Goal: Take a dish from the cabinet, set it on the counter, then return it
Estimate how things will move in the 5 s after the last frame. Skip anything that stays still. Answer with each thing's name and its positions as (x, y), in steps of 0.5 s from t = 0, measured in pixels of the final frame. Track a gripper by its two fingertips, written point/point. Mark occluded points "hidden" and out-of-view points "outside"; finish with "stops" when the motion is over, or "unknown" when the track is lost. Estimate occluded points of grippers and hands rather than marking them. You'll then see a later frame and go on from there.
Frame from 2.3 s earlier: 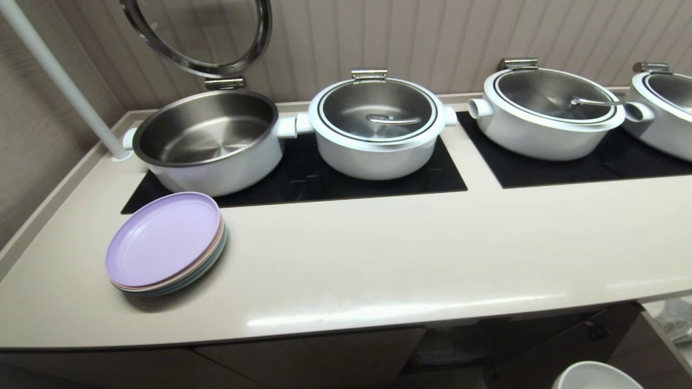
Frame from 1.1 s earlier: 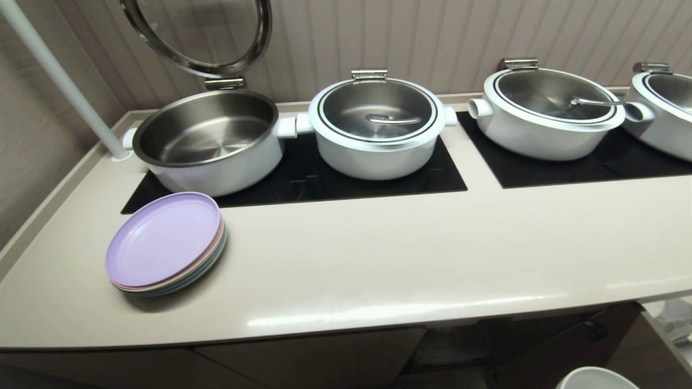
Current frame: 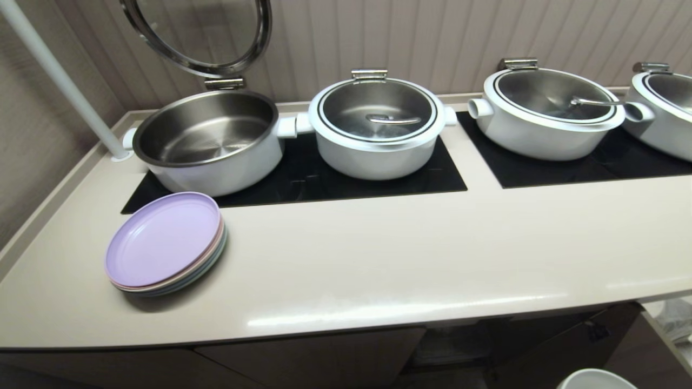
white bowl: (599, 386) (599, 387) (598, 387) (600, 386) (602, 385) (605, 384) (612, 386) stops

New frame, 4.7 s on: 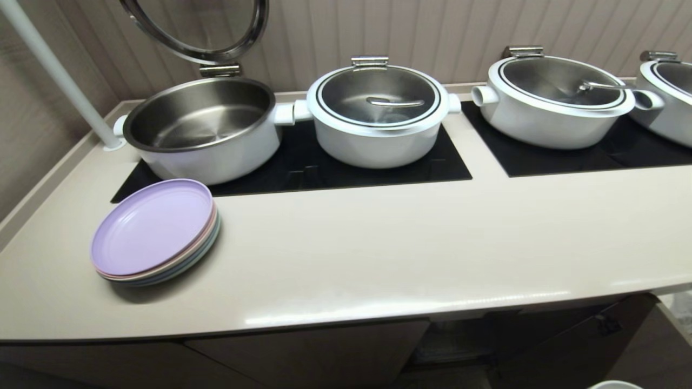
white bowl: (616, 388) (615, 388) (614, 388) (613, 388) (611, 388) (609, 388) (608, 388) (606, 388) stops

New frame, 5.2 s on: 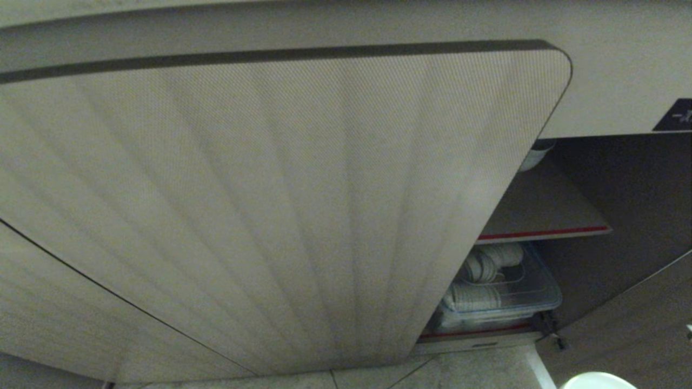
white bowl: (600, 387) (597, 383) (590, 376) (577, 351) (563, 324) (553, 302) (548, 286) (542, 271) (538, 257) (534, 244) (528, 233)
robot's right gripper: outside outside outside (579, 357)/(584, 358) (572, 328)/(577, 331) (560, 306)/(565, 309) (554, 296)/(558, 299) (551, 282)/(556, 286) (547, 266)/(551, 270) (545, 255)/(549, 259) (540, 247)/(544, 251)

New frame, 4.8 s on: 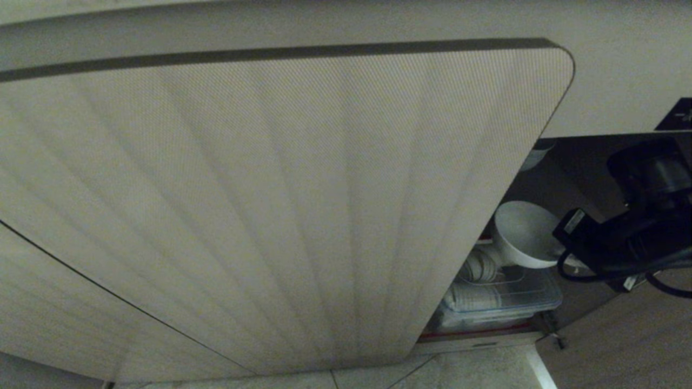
white bowl: (530, 234) (526, 230) (524, 221) (523, 213) (522, 205) (520, 202) (519, 200) (518, 199) stops
robot's right gripper: (542, 248)/(546, 252) (539, 244)/(543, 248) (536, 237)/(540, 241) (531, 233)/(534, 237) (527, 222)/(531, 226) (526, 217)/(529, 221) (524, 216)/(527, 220) (522, 216)/(525, 220) (519, 212)/(522, 216) stops

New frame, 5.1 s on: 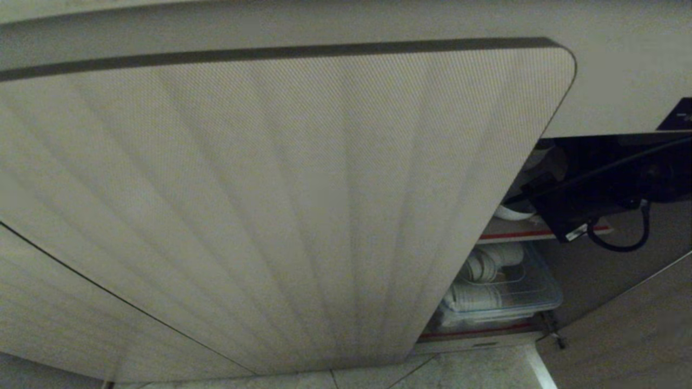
robot's right gripper: (519, 209)/(521, 213) (518, 209)/(521, 213) (519, 212)/(521, 216) (519, 213)/(522, 217) (518, 213)/(521, 217) (517, 214)/(520, 217) (517, 214)/(520, 218) (517, 212)/(519, 216) (510, 200)/(528, 227) (506, 192)/(531, 229) (506, 190)/(534, 231)

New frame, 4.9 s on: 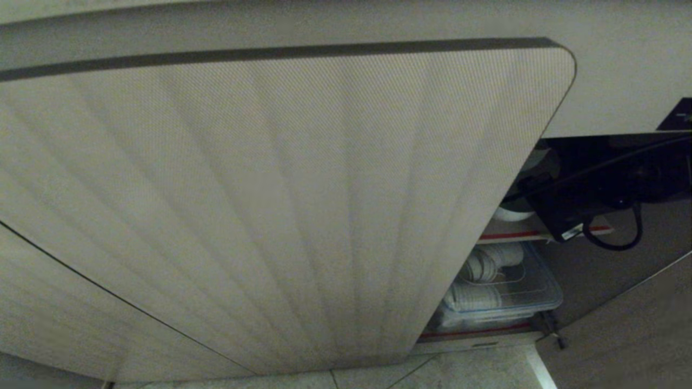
robot's right gripper: (506, 190)/(534, 231) (506, 191)/(536, 232) (507, 191)/(540, 232) (507, 188)/(542, 228) (508, 185)/(545, 223) (509, 182)/(548, 218) (509, 180)/(549, 214) (508, 180)/(551, 210) (509, 175)/(554, 202) (513, 170)/(560, 194) (514, 169)/(564, 186)

